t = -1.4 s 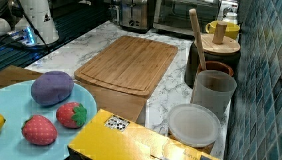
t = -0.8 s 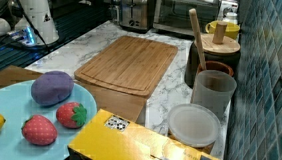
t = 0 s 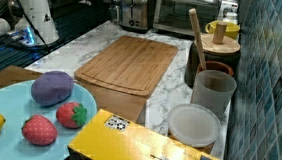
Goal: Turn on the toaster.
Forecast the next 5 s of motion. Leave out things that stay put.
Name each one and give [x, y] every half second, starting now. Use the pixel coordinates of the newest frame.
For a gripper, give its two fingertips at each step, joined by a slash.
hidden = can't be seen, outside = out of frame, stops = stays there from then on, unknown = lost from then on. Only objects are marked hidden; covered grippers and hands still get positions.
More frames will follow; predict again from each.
black toaster lever: [131, 5] [131, 5] [131, 5] [131, 5] [131, 5] [131, 7] [131, 8] [131, 10] [131, 12] [131, 15] [131, 16]
black robot gripper: outside outside outside outside outside outside outside [130, 8]/[133, 9] [130, 10]/[132, 11] [130, 13]/[132, 13] [130, 14]/[132, 15]

